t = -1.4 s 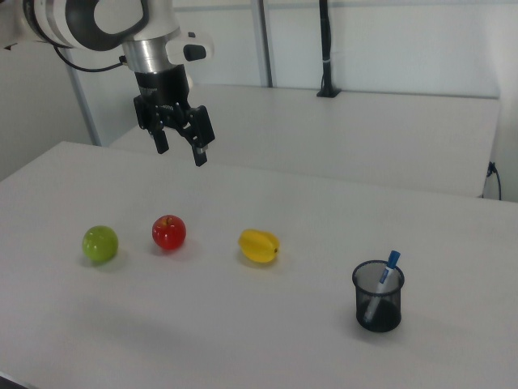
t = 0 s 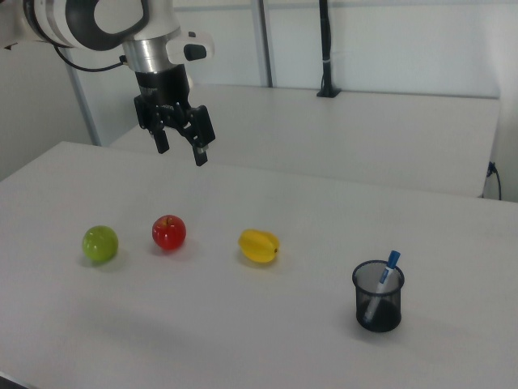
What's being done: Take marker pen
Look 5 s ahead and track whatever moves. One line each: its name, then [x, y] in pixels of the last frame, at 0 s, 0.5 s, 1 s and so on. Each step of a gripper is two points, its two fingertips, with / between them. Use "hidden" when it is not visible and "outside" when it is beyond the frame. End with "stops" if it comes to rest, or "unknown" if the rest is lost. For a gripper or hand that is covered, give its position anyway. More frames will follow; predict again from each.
blue and white marker pen: [381, 287] [381, 287] [381, 287] [381, 287] [381, 287] [381, 286] [379, 286] [377, 285] [376, 284] [374, 278] [374, 268]
gripper: [202, 164]/[167, 153] [246, 165]/[212, 154] [324, 189]/[292, 172] [388, 225]/[357, 202] [416, 256]/[387, 234] [417, 276]/[388, 256] [413, 269]/[393, 255] [412, 264]/[398, 254] [411, 259]/[397, 250] [398, 263]/[385, 253] [394, 257]/[388, 253]

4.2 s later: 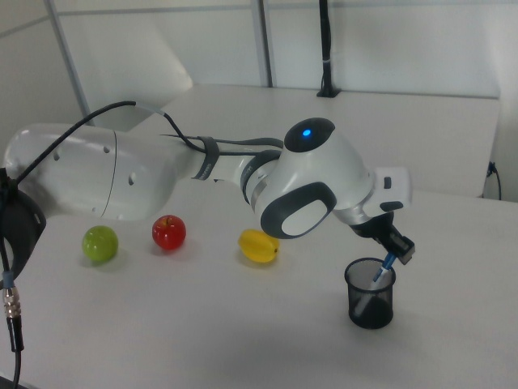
blue and white marker pen: [375, 284] [374, 274] [373, 264] [358, 241] [318, 218] [245, 210] [192, 209] [181, 220] [170, 231] [174, 246] [179, 262]
gripper: [408, 259]/[395, 250] [396, 261]/[385, 254] [395, 252]/[389, 248] [397, 211]/[390, 208] [339, 185]/[332, 181] [259, 184]/[253, 181] [207, 184]/[201, 181] [194, 193]/[188, 191] [192, 214]/[186, 212] [193, 234]/[188, 232] [197, 245]/[191, 244]

